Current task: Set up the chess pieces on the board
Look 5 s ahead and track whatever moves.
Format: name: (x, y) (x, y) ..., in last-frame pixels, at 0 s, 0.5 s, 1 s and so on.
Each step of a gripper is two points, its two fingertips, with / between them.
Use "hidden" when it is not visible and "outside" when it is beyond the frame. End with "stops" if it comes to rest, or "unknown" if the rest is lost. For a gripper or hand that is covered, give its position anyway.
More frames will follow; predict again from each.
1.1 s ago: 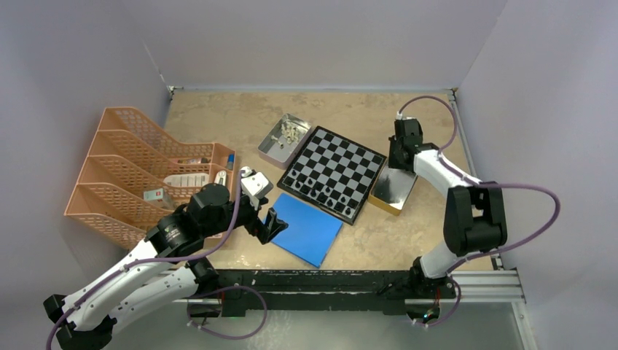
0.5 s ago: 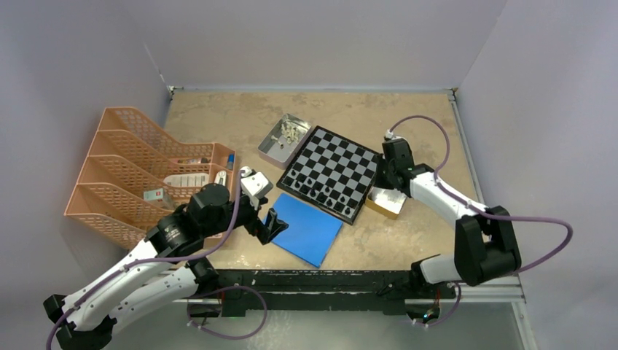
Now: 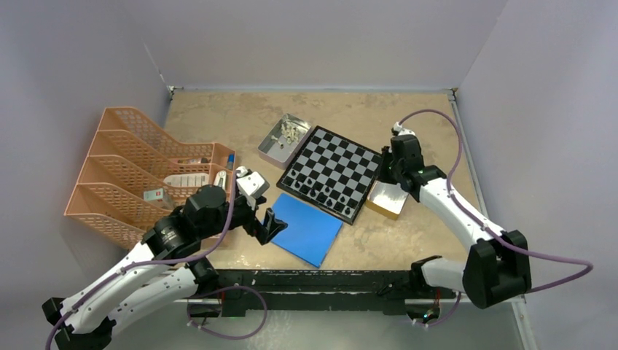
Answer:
robot's left gripper: (268, 199)/(287, 224) (282, 192)/(302, 210) (293, 163)/(300, 166) (307, 168)/(314, 171) (313, 168)/(315, 170) (314, 171)/(315, 172) (316, 170)/(317, 171) (336, 170)/(338, 171) (341, 177)/(343, 178) (341, 179)/(343, 180) (337, 186)/(339, 187)
robot's right gripper: (375, 173)/(379, 174) (341, 160)/(344, 159) (313, 180)/(315, 177) (315, 175)/(317, 172) (311, 178)/(313, 175) (311, 177)/(313, 174) (318, 185)/(337, 164) (368, 162)/(393, 164) (393, 162)/(415, 172) stops

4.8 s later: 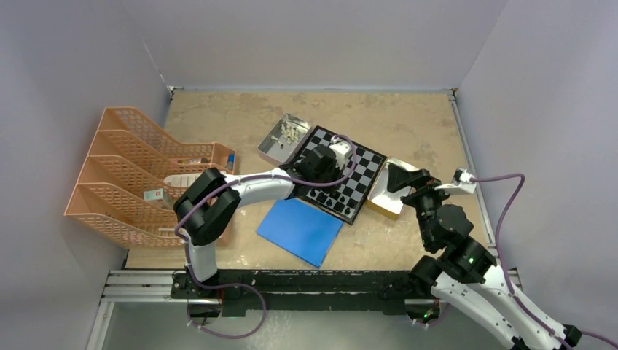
robot's left gripper: (338, 184)/(340, 185) (336, 187)/(338, 188) (336, 189)/(338, 190) (336, 191)/(338, 192) (335, 192)/(338, 194) (336, 191)/(339, 193) (333, 190)/(338, 193) (335, 186)/(341, 190) (326, 153)/(341, 160) (285, 169)/(301, 178) (275, 195)/(291, 204)
robot's right gripper: (390, 164)/(413, 174) (390, 164)/(413, 173) (389, 163)/(412, 172) (388, 163)/(412, 172) (381, 164)/(406, 172) (379, 165)/(404, 172) (378, 165)/(403, 172) (376, 165)/(401, 171) (364, 168)/(389, 173) (356, 164)/(382, 169) (360, 161)/(386, 165)

